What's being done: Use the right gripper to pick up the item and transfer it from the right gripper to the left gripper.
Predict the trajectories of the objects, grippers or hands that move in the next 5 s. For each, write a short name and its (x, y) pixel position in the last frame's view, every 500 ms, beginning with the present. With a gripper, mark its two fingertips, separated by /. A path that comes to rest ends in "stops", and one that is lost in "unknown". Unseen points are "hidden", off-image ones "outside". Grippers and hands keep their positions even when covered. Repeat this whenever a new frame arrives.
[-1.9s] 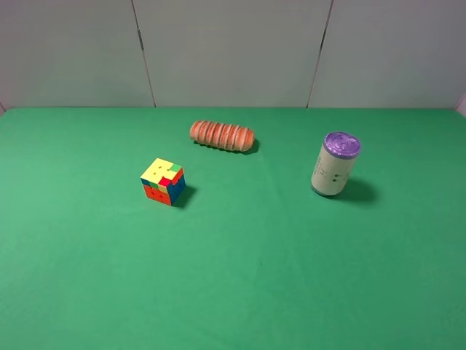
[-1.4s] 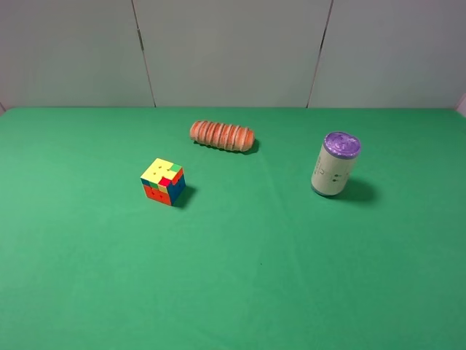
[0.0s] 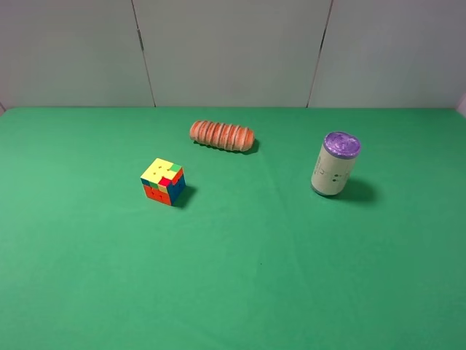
white-labelled roll of purple garbage bags: (336, 163) (336, 163) (336, 163) (336, 163) (336, 163) (336, 163) (335, 164) (337, 165) (338, 137) (307, 132) (261, 154)
right gripper: outside outside (333, 127)/(388, 108) (326, 152)/(376, 135) (318, 165)/(366, 151) (311, 177)/(357, 165) (318, 176)/(353, 164) (322, 177)/(354, 164) (321, 149)/(359, 134) (290, 148)/(327, 129) (247, 176)/(278, 151)

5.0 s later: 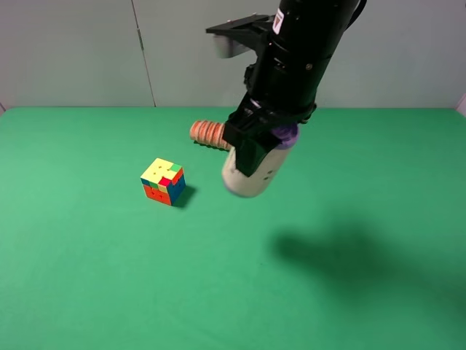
white-labelled roll of purple garbage bags: (261, 154) (231, 158) (221, 149) (208, 148) (203, 147) (200, 147) (199, 147) stops
left gripper: outside outside (15, 224)/(0, 168) (88, 214)/(56, 159) (145, 210)/(118, 149) (173, 205)/(149, 142) (185, 198)/(160, 139) (196, 192)/(170, 135) (201, 189)/(174, 134) stops
right gripper: (247, 176)/(278, 151) (219, 181)/(244, 150) (213, 178)/(227, 144) (202, 177)/(214, 141) (197, 178)/(208, 141) (193, 178)/(205, 140) (191, 177)/(203, 140) (188, 177)/(200, 139) (198, 170)/(213, 133) (219, 160)/(236, 122) (240, 149)/(259, 112)

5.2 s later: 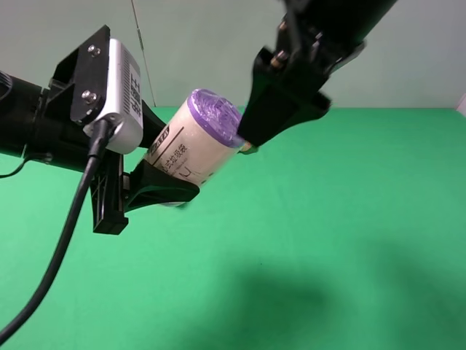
white-labelled roll of purple garbage bags: (195, 147) (195, 147) (195, 147) (195, 147) (195, 147) (194, 143) (186, 124) (140, 101) (95, 111) (63, 124) (78, 145)
left gripper: (199, 190)/(175, 136) (199, 190)/(175, 136) (199, 190)/(175, 136) (199, 190)/(175, 136) (199, 190)/(175, 136) (199, 185)/(174, 133) (198, 162)/(166, 125) (160, 130)/(124, 109) (117, 136)/(79, 117) (84, 146)/(45, 129) (96, 164)/(59, 151)
right gripper: (250, 144)/(270, 106) (344, 142)/(374, 71) (438, 247)/(459, 160) (462, 312)/(465, 215) (455, 309)/(465, 213) outside outside outside outside outside outside

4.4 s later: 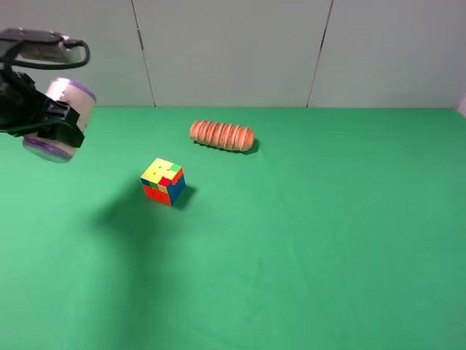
white-labelled roll of purple garbage bags: (60, 120) (75, 141) (91, 162) (94, 169) (92, 172) stops
left gripper: (82, 142)/(42, 125) (93, 161)/(57, 147) (105, 179)/(71, 168) (113, 182)/(72, 175) (119, 178)/(68, 174) (110, 163)/(56, 159) (71, 136)/(2, 129) outside outside outside outside

